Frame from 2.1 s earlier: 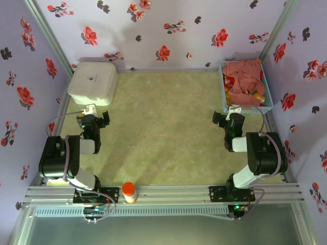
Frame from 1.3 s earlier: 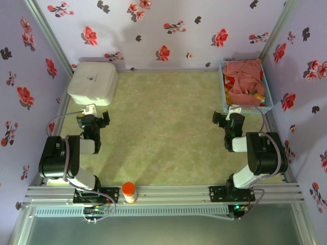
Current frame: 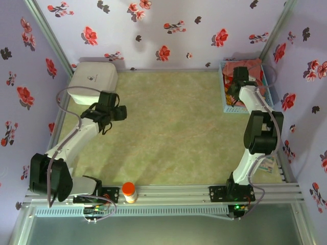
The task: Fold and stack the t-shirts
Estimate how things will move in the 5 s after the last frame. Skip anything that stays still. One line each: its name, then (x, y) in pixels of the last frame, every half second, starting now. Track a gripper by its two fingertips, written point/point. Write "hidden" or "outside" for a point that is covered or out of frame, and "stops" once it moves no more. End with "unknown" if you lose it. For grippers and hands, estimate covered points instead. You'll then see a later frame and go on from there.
salmon pink t-shirt: (244, 82) (245, 81) (235, 84) (190, 112) (165, 126) (163, 126) (163, 125) (163, 121) (164, 112) stops
robot's left gripper: (109, 112)/(122, 111) (111, 118)/(124, 117) (115, 110)/(128, 108) (110, 111)/(124, 108) (109, 117)/(122, 114) (125, 136)/(137, 134) (135, 125)/(135, 125) (125, 115)/(134, 115) (121, 129)/(132, 129) (126, 122)/(137, 122) (130, 114)/(139, 114)
robot's right gripper: (234, 93)/(245, 99) (241, 95)/(242, 95) (229, 75)/(229, 75) (167, 98)/(167, 98) (147, 111)/(165, 106) (184, 125)/(196, 125) (187, 136)/(187, 136) (168, 115)/(168, 115) (150, 77)/(152, 79) (168, 86)/(181, 92) (191, 111)/(201, 116)

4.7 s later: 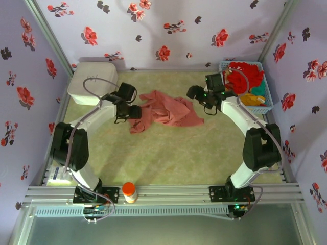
salmon pink t-shirt: (165, 111) (165, 111) (165, 111) (163, 111) (162, 113) (161, 114) (160, 114) (159, 118) (160, 123) (162, 118) (163, 119)
robot's left gripper: (127, 115)/(138, 115) (132, 114)/(140, 113) (136, 113)/(138, 113) (135, 107)/(135, 107) (126, 101)/(126, 101) (118, 109)/(118, 109) (111, 108)/(111, 108) (103, 94)/(103, 94) (110, 82)/(110, 82) (113, 74)/(120, 73) (110, 115)/(120, 114)
robot's right gripper: (189, 94)/(201, 101) (191, 115)/(200, 120) (194, 118)/(200, 121) (201, 122)/(201, 122) (196, 112)/(207, 116) (187, 107)/(193, 110) (197, 107)/(197, 107) (213, 105)/(213, 105) (213, 100)/(213, 100) (207, 88)/(211, 90) (203, 114)/(216, 120)

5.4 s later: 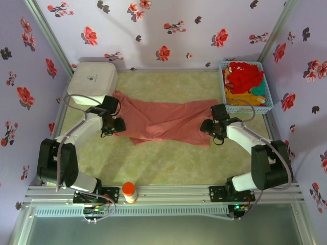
salmon pink t-shirt: (164, 120) (164, 120) (165, 120) (165, 120) (166, 119) (166, 119) (166, 119) (166, 119) (166, 119) (166, 117) (169, 111)
robot's left gripper: (113, 131)/(122, 128) (115, 132)/(123, 130) (114, 139)/(123, 136) (120, 119)/(120, 119) (126, 103)/(127, 103) (116, 121)/(123, 120) (116, 130)/(123, 129) (119, 126)/(119, 126) (115, 126)/(115, 126) (113, 125)/(113, 125) (115, 98)/(115, 98)
robot's right gripper: (205, 128)/(215, 133) (203, 124)/(214, 129) (204, 123)/(214, 128) (205, 120)/(215, 125) (205, 120)/(216, 125) (205, 121)/(216, 126) (206, 121)/(216, 126) (213, 120)/(223, 125) (212, 118)/(219, 122) (214, 112)/(214, 112) (215, 63)/(215, 63)

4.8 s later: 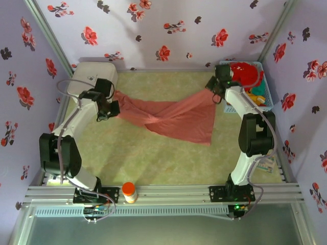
salmon pink t-shirt: (167, 115) (171, 105) (171, 101) (171, 93) (169, 98) (166, 118) (166, 126) (166, 129) (166, 133) stops
robot's left gripper: (114, 114)/(114, 114) (114, 85)/(114, 85) (113, 81)/(113, 81) (114, 42)/(114, 42) (109, 85)/(109, 85) (102, 132)/(102, 132) (99, 152)/(102, 151) (103, 125)/(111, 123) (114, 103)/(123, 102) (117, 100)/(128, 98) (122, 104)/(128, 102)
robot's right gripper: (214, 87)/(214, 87) (218, 57)/(218, 57) (220, 75)/(220, 75) (217, 38)/(217, 38) (221, 90)/(221, 90) (221, 139)/(221, 139) (222, 148)/(225, 150) (214, 124)/(227, 129) (206, 101)/(218, 105) (204, 102)/(214, 105) (205, 104)/(208, 104)

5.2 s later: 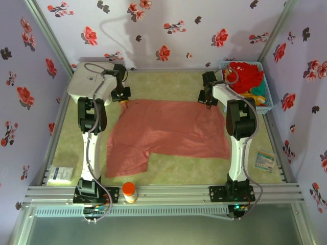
salmon pink t-shirt: (166, 134) (165, 132) (164, 136) (162, 143) (162, 143) (162, 143) (162, 143) (162, 142) (162, 136) (164, 120) (164, 115)
robot's left gripper: (124, 101)/(124, 101) (117, 95)/(117, 95) (112, 125)/(112, 125) (108, 134)/(116, 132) (108, 125)/(115, 123) (106, 127)/(115, 124) (111, 116)/(119, 114) (119, 118)/(120, 118) (116, 97)/(116, 97) (111, 66)/(111, 66) (112, 55)/(112, 55)
robot's right gripper: (206, 103)/(206, 103) (210, 95)/(210, 95) (210, 128)/(210, 128) (210, 130)/(222, 134) (216, 128)/(226, 132) (218, 126)/(218, 126) (218, 125)/(218, 125) (217, 124)/(217, 124) (219, 105)/(219, 105) (219, 78)/(219, 78) (219, 65)/(219, 65)

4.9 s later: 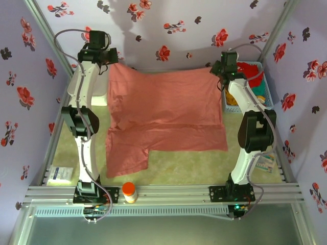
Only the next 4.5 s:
robot's left gripper: (112, 57)/(112, 57) (112, 51)/(116, 51) (110, 65)/(121, 63) (105, 112)/(116, 108) (103, 146)/(114, 141) (104, 168)/(115, 163) (107, 174)/(116, 170) (106, 176)/(117, 170) (109, 174)/(118, 170) (118, 158)/(118, 158)
robot's right gripper: (220, 68)/(220, 68) (218, 66)/(220, 67) (208, 70)/(222, 77) (204, 107)/(219, 114) (211, 132)/(224, 138) (220, 137)/(232, 143) (224, 143)/(234, 149) (220, 144)/(227, 149) (224, 146)/(225, 147) (223, 141)/(223, 141)

